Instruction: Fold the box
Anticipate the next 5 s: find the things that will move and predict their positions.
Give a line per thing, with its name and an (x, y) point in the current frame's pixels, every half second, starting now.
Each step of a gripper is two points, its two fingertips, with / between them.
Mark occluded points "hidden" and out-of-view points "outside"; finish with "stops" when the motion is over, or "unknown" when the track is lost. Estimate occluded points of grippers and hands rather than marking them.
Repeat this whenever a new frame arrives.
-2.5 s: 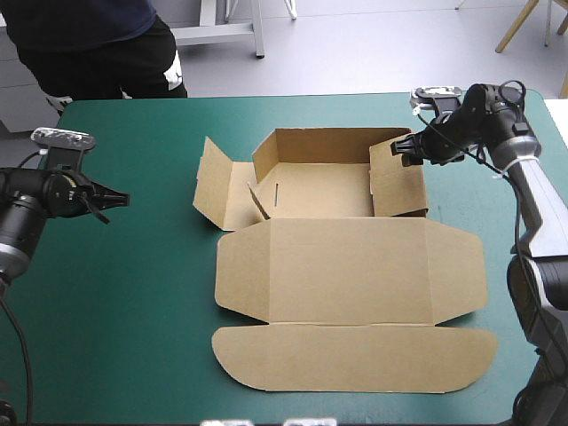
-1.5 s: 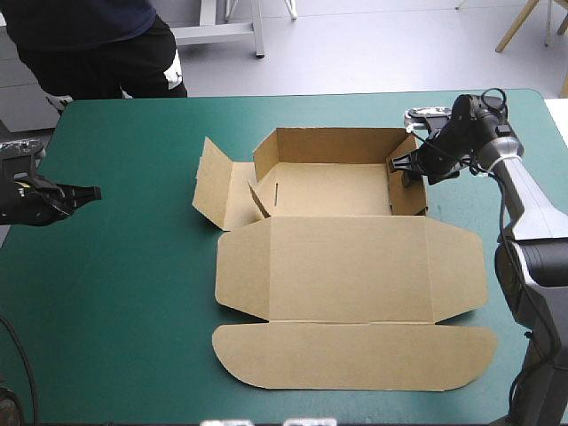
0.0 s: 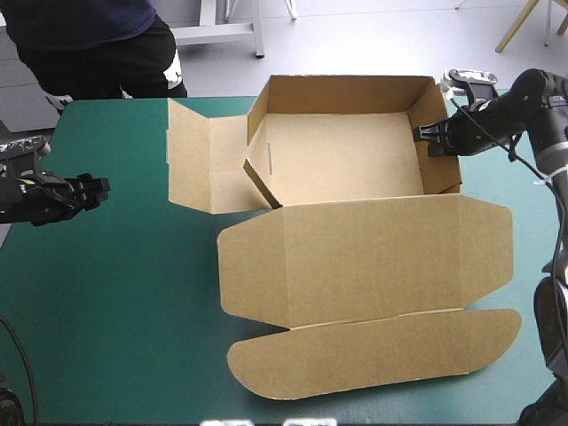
brown cardboard box: (348, 234) (315, 224) (292, 235) (285, 256) (270, 264) (265, 271) (259, 284) (258, 284) (264, 283) (299, 280) (306, 287)
left gripper: (108, 185)/(107, 193) (155, 162)/(155, 170) (167, 167)/(167, 175) (170, 167)/(170, 175) (179, 172)/(179, 180) (180, 191)/(179, 198) (171, 227)/(164, 230) (160, 227)/(150, 228) (178, 211)/(169, 211) (219, 201)/(210, 201) (236, 203)/(218, 202)
right gripper: (430, 152)/(441, 150) (405, 139)/(417, 137) (369, 148)/(380, 147) (338, 163)/(348, 163) (322, 168)/(332, 167) (316, 173)/(326, 172) (297, 186)/(307, 184) (299, 186)/(309, 185) (319, 187)/(328, 186) (360, 188)/(369, 186) (366, 197)/(383, 195)

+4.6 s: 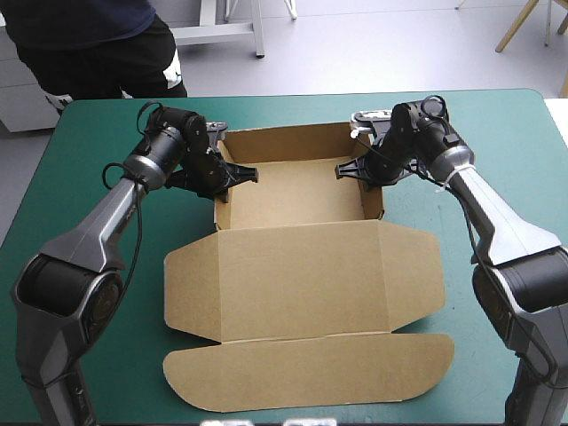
brown cardboard box: (305, 280) (306, 288) (308, 296) (308, 300) (308, 300) (308, 300) (308, 300) (308, 300) (308, 300) (314, 302) (357, 286)
left gripper: (226, 199)/(217, 199) (238, 204)/(218, 202) (250, 208)/(219, 205) (254, 193)/(220, 189) (245, 166)/(221, 163) (218, 146)/(208, 146) (191, 167)/(185, 170) (176, 242)/(171, 247) (170, 298)/(165, 303) (161, 335)/(156, 340) (144, 372)/(138, 377)
right gripper: (367, 188)/(376, 186) (366, 198)/(384, 197) (366, 209)/(392, 207) (365, 202)/(394, 199) (369, 182)/(392, 178) (378, 166)/(393, 163) (379, 172)/(400, 169) (374, 191)/(400, 188) (369, 204)/(390, 201) (369, 206)/(383, 203) (417, 190)/(427, 187)

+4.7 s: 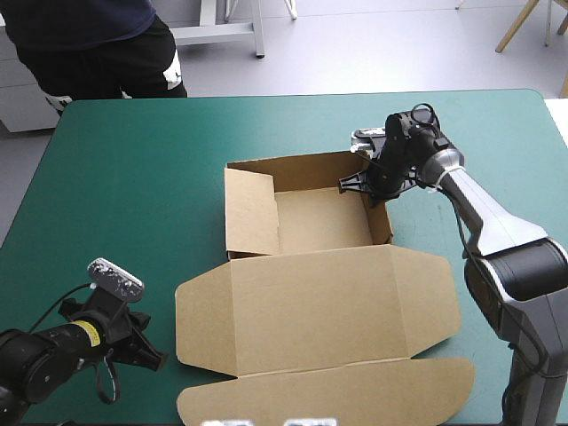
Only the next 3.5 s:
brown cardboard box: (319, 304) (392, 272) (490, 259) (493, 263) (496, 266) (499, 270) stops
left gripper: (153, 350)/(147, 355) (136, 390)/(131, 395) (117, 424)/(112, 424) stops
right gripper: (372, 205)/(382, 201) (453, 178)/(462, 176) outside outside outside outside outside (479, 336)/(488, 332)

